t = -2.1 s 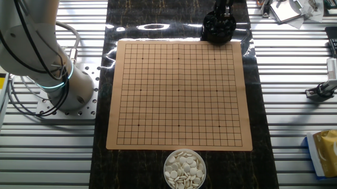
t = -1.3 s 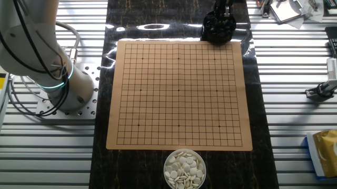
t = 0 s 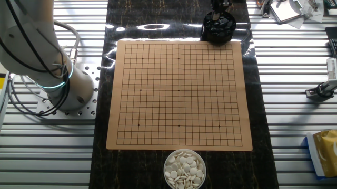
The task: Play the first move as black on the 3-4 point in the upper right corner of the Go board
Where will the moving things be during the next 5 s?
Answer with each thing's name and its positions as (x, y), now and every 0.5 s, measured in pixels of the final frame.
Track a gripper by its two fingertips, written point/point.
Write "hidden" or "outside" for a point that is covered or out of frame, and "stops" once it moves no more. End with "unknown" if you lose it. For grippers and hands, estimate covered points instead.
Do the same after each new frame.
black Go stone: (215, 18) (212, 19) (212, 20) (212, 20) (211, 21) (211, 21) (211, 21) (211, 21) (208, 29) (203, 39) (200, 48)
gripper: (214, 19)/(214, 19) (211, 20)/(212, 21) (212, 20)/(212, 21) (211, 22)/(212, 22) (211, 21)/(212, 22) (210, 22)/(211, 22) (211, 21)/(211, 22) (211, 22)/(211, 22) (208, 29)/(208, 30) (201, 41)/(202, 42) (199, 50)/(199, 51)

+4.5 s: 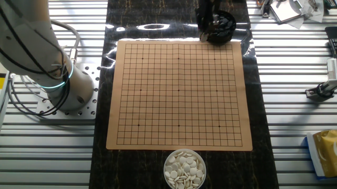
black Go stone: (203, 39) (200, 48) (200, 52) (199, 67) (202, 77) (202, 77) (202, 77) (200, 83) (199, 93) (206, 106) (215, 119)
gripper: (201, 41)/(202, 42) (199, 50)/(199, 51) (200, 54)/(200, 55) (199, 68)/(199, 69) (201, 78)/(202, 78) (201, 77)/(202, 78) (202, 77)/(202, 77) (195, 84)/(195, 85) (200, 94)/(200, 95) (207, 108)/(207, 109) (214, 120)/(215, 120)

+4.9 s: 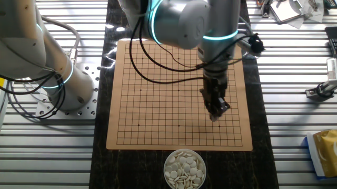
black Go stone: (213, 119) (221, 121) (219, 127) (220, 127) (221, 128) (221, 129) (220, 130) (220, 131) (220, 131) (222, 128) (224, 127)
gripper: (213, 118)/(213, 119) (221, 122)/(222, 123) (219, 127)/(220, 127) (221, 128)/(221, 128) (220, 128)/(221, 128) (220, 129)/(221, 130) (220, 131)/(221, 131) (220, 131)/(221, 132) (220, 132)/(221, 132) (220, 131)/(221, 132) (224, 127)/(225, 128)

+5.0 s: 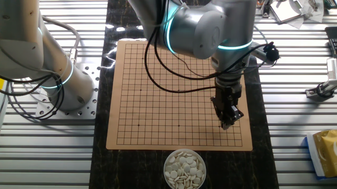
black Go stone: (224, 127) (223, 128) (222, 130) (221, 130) stops
gripper: (224, 127)/(225, 128) (224, 129)/(224, 130) (222, 131)/(222, 132) (221, 131)/(222, 132) (221, 132)/(221, 132) stops

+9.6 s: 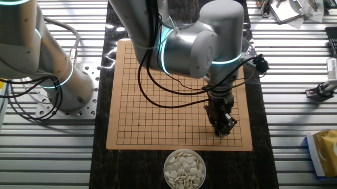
gripper: (217, 133)/(221, 136) (218, 133)/(221, 136) (218, 132)/(222, 136) (218, 132)/(222, 136) (219, 132)/(223, 135) (220, 130)/(224, 134) (220, 130)/(224, 134) (220, 129)/(224, 133) (221, 128)/(224, 133) (226, 119)/(226, 119) (226, 103)/(226, 103)

